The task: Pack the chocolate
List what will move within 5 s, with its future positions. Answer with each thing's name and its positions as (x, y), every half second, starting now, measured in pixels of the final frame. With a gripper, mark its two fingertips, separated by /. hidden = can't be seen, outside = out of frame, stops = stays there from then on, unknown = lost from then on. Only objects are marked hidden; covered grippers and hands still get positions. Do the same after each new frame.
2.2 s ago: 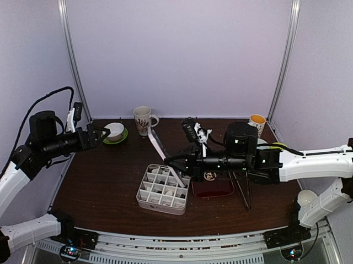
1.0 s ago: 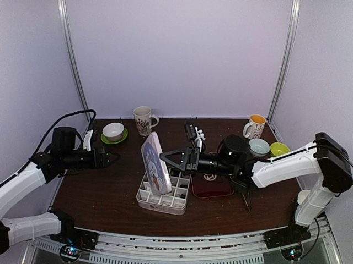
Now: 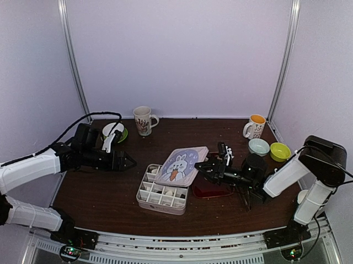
pink tin lid with rabbit picture: (181, 167) (183, 170) (184, 171) (185, 173) (187, 173) (186, 172) (183, 170) (175, 172) (166, 179) (169, 185) (169, 185)
robot's left gripper: (124, 165)/(136, 164) (139, 163)/(152, 163) (145, 157)/(158, 157) (155, 158)/(168, 157) (165, 157)/(178, 157) (171, 162)/(182, 161) (169, 159)/(177, 159) (158, 160)/(165, 159) (148, 171)/(156, 170) (151, 178)/(158, 177) (144, 173)/(152, 171)
robot's right gripper: (196, 165)/(196, 167) (198, 174)/(199, 176) (199, 175)/(200, 177) (202, 180)/(203, 181) (203, 180)/(205, 182) (203, 180)/(204, 182) (201, 179)/(202, 181) (193, 183)/(194, 184) (184, 187)/(186, 189) (182, 185)/(184, 188) (183, 183)/(189, 186)

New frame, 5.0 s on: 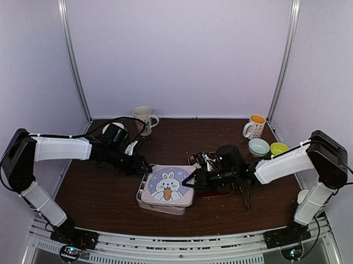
pink tin box with dividers: (164, 189) (164, 189) (164, 189) (164, 189) (164, 189) (165, 189) (165, 189) (166, 189) (169, 190) (173, 192) (174, 192)
robot's left gripper: (144, 173)/(152, 171) (140, 175)/(149, 173) (132, 171)/(144, 170) (122, 176)/(137, 175) (124, 182)/(134, 179) (129, 185)/(138, 182) (135, 186)/(144, 182) (136, 186)/(145, 183) (138, 189)/(147, 185) (140, 192)/(149, 188) (137, 194)/(146, 189)
robot's right gripper: (183, 183)/(189, 186) (187, 186)/(201, 188) (194, 174)/(212, 168) (212, 179)/(230, 170) (202, 215)/(217, 197) (184, 218)/(201, 201) (172, 211)/(191, 196) (173, 209)/(192, 195) (183, 211)/(202, 196) (190, 211)/(207, 195) (190, 203)/(207, 190)

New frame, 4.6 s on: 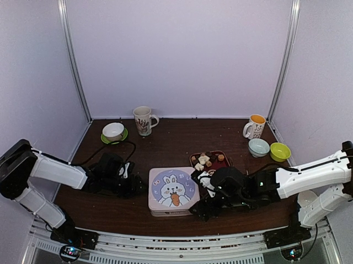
robot's left gripper: (141, 193)/(150, 189) (134, 193)/(144, 188) (126, 181)/(139, 177) (141, 189)/(150, 185) (146, 187)/(154, 184) (147, 185)/(155, 182) (150, 183)/(157, 180) (150, 180)/(156, 177) (147, 182)/(154, 178) (142, 187)/(153, 182) (141, 193)/(152, 188)
robot's right gripper: (190, 210)/(207, 194) (191, 202)/(208, 189) (189, 190)/(206, 184) (187, 191)/(203, 189) (185, 185)/(199, 184) (188, 180)/(200, 180) (187, 177)/(198, 177) (186, 176)/(196, 176) stops

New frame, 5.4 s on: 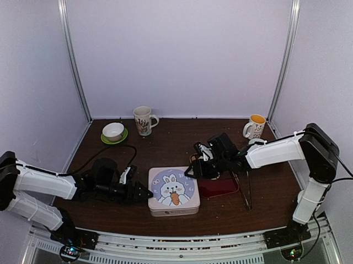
robot's left gripper: (144, 199)/(153, 195) (145, 204)/(153, 201) (146, 205)/(153, 202) (144, 203)/(151, 201) (141, 190)/(151, 187) (139, 189)/(149, 187) (149, 208)/(158, 209) (156, 216)/(165, 217) (162, 219)/(170, 220) (166, 217)/(173, 218) (162, 217)/(169, 217)
robot's right gripper: (185, 174)/(194, 175) (185, 174)/(194, 174) (184, 174)/(193, 174) (184, 174)/(193, 174) (182, 172)/(194, 171) (180, 160)/(194, 156) (174, 162)/(186, 157) (172, 164)/(182, 160) (172, 167)/(182, 163) (174, 170)/(183, 165) (175, 171)/(184, 166)

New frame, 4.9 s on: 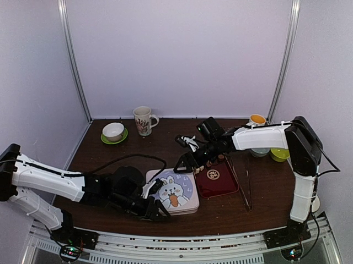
pink tin lid with rabbit picture: (172, 189) (169, 184) (165, 180) (165, 179) (165, 178) (166, 178) (170, 183) (172, 182) (173, 181) stops
pink tin box with dividers: (173, 192) (169, 189) (166, 186) (165, 184) (166, 183) (167, 183) (171, 187) (172, 187) (174, 186) stops
robot's left gripper: (163, 217)/(170, 217) (157, 213)/(164, 211) (147, 200)/(154, 198) (140, 195)/(147, 192) (140, 194)/(147, 191) (142, 189)/(149, 186) (145, 186)/(151, 182) (147, 183)/(154, 180) (147, 182)/(155, 180) (147, 180)/(156, 178) (146, 181)/(158, 178)
robot's right gripper: (175, 171)/(184, 166) (178, 172)/(187, 167) (185, 176)/(194, 172) (187, 174)/(197, 171) (181, 161)/(191, 159) (181, 171)/(190, 169) (187, 186)/(196, 186) (191, 189)/(201, 189) (194, 186)/(203, 188) (197, 190)/(205, 192) (195, 179)/(207, 181)

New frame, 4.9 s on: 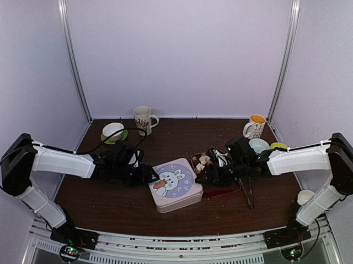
robot's left gripper: (146, 181)/(159, 178) (146, 181)/(154, 178) (152, 182)/(156, 180) (154, 180)/(158, 178) (154, 178)/(159, 178) (155, 178)/(160, 178) (154, 179)/(165, 179) (149, 172)/(164, 172) (146, 171)/(162, 171) (149, 172)/(163, 172) (150, 179)/(164, 180)
robot's right gripper: (196, 181)/(207, 183) (191, 176)/(203, 178) (192, 179)/(200, 180) (194, 183)/(201, 185) (195, 183)/(200, 185) (196, 185)/(202, 188) (200, 192)/(209, 193) (203, 193)/(212, 194) (204, 195)/(214, 196) (204, 197)/(213, 199) (204, 197)/(212, 199)

